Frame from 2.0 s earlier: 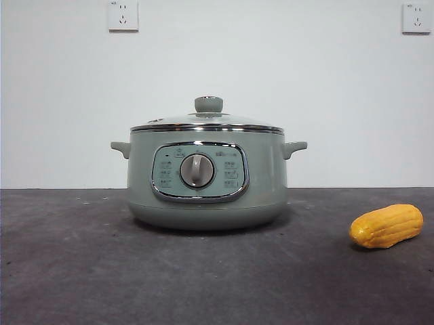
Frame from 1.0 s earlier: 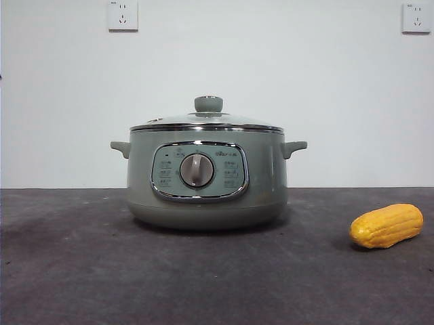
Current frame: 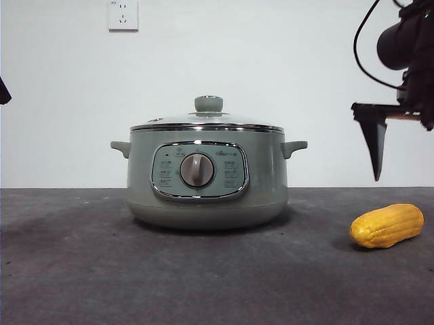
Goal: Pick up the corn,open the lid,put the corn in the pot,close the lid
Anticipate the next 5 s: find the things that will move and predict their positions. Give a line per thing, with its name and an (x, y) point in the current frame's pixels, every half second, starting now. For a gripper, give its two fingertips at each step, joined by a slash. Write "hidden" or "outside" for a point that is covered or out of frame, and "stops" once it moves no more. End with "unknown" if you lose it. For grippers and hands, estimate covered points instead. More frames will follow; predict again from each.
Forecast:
yellow corn cob: (387, 226) (387, 226) (398, 213) (420, 123) (433, 15) hidden (431, 5) (431, 7) (409, 16) (279, 47) hidden
glass pot lid with knob: (207, 118) (207, 118) (207, 118) (207, 118) (207, 118) (207, 118) (207, 118) (206, 114) (182, 59) (90, 22) (40, 24)
left gripper: outside outside outside (30, 64)/(55, 46) (144, 50)/(172, 33) (190, 107)/(235, 98) (194, 112)/(228, 107) (197, 108)/(222, 104) (172, 45)/(197, 40) (84, 5)/(108, 2) (30, 5)/(55, 2)
right gripper: (377, 181)/(433, 190) (368, 203)/(433, 219) (380, 205)/(421, 221) (389, 158)/(429, 156) outside outside outside outside (390, 13)/(420, 7) (255, 49)/(288, 51) (211, 135)/(239, 138)

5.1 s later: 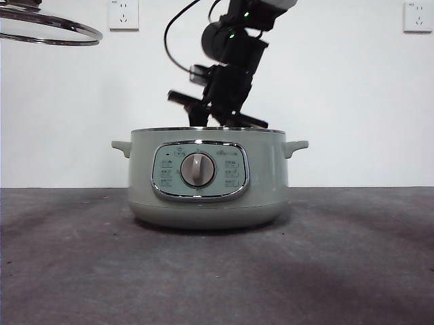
glass pot lid with knob: (26, 24) (28, 24) (42, 20) (85, 18) (166, 61) (213, 114) (208, 113) (205, 114) (208, 117) stops
left gripper: (15, 5)/(40, 2) (14, 6)/(39, 3) outside outside (155, 43)/(181, 40) (203, 103)/(228, 101) (199, 105)/(225, 103) (195, 107)/(222, 105) (197, 111)/(223, 108) (192, 94)/(220, 88) (168, 16)/(206, 3)
right gripper: (198, 160)/(224, 163) (180, 148)/(215, 154) (176, 68)/(227, 78) outside outside outside outside outside outside outside outside

